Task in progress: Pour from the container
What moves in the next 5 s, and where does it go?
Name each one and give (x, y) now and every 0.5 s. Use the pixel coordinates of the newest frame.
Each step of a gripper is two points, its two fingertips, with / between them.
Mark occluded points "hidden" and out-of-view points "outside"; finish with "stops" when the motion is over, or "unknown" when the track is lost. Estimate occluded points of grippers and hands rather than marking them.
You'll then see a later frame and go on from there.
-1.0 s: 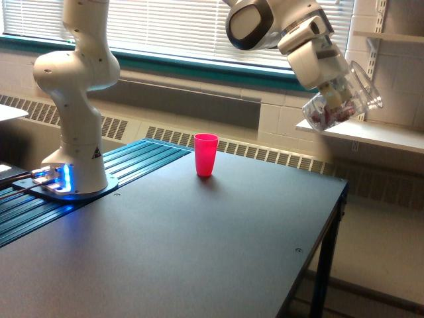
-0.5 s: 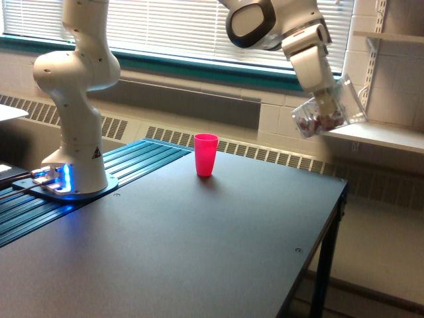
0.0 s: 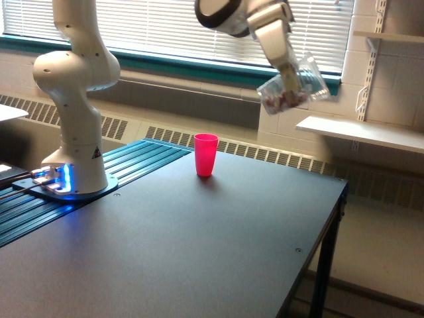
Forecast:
clear plastic container: (293, 86) (272, 89) (257, 86) (242, 87) (228, 92) (214, 98) (201, 105) (193, 103) (188, 108) (188, 112) (189, 115)
red wrapped candies: (284, 101) (265, 101) (251, 97) (237, 97) (222, 101) (208, 106) (195, 111) (187, 108) (182, 113) (183, 117) (184, 120)
gripper: (298, 93)/(298, 94) (274, 90)/(274, 90) (258, 92)/(258, 92) (245, 88)/(245, 87) (229, 95)/(229, 94) (214, 101)/(213, 100) (203, 106)/(202, 106) (194, 104)/(194, 103) (190, 109)/(189, 108) (188, 114)/(188, 113) (190, 117)/(189, 116)

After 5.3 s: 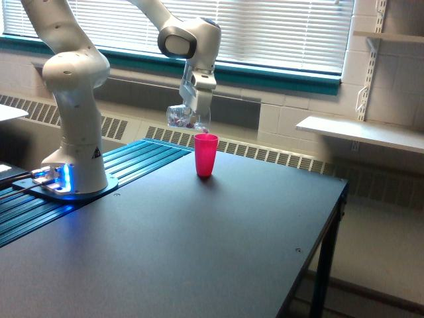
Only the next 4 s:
red wrapped candies: (185, 123) (183, 123) (180, 123) (177, 121) (174, 118) (172, 117) (178, 119) (196, 127) hidden
gripper: (190, 118)/(189, 117) (188, 119)/(188, 118) (185, 120)/(184, 119) (184, 118)/(183, 117) (183, 116)/(183, 115) (182, 115)/(181, 114) (182, 114)/(181, 113) (184, 114)/(184, 113) (185, 114)/(185, 113)

